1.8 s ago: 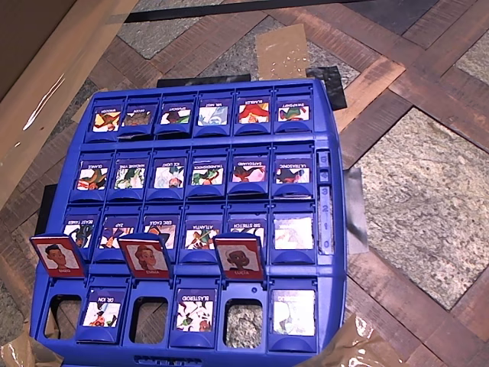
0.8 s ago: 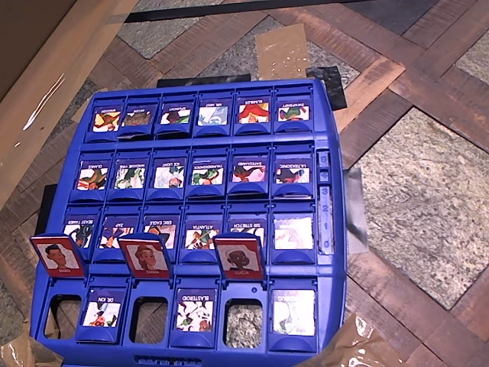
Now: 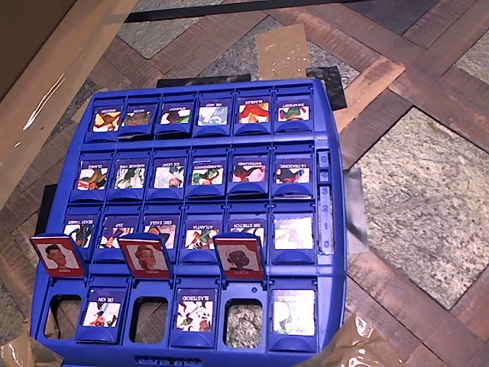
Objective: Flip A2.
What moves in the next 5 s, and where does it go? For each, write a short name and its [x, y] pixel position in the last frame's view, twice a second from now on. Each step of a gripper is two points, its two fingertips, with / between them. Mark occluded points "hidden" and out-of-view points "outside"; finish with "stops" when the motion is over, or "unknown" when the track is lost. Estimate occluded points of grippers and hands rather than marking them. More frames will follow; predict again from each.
Emma character flip tile: [145, 258] [145, 258] [145, 258] [145, 258] [145, 258] [145, 258] [146, 274] [148, 295] [150, 315] stops
red robot gripper: outside outside outside [98, 145]/[98, 127] [119, 168]/[119, 151] [155, 205]/[154, 191] [153, 208]/[153, 194] [142, 203]/[142, 189] [131, 197]/[131, 183] outside outside

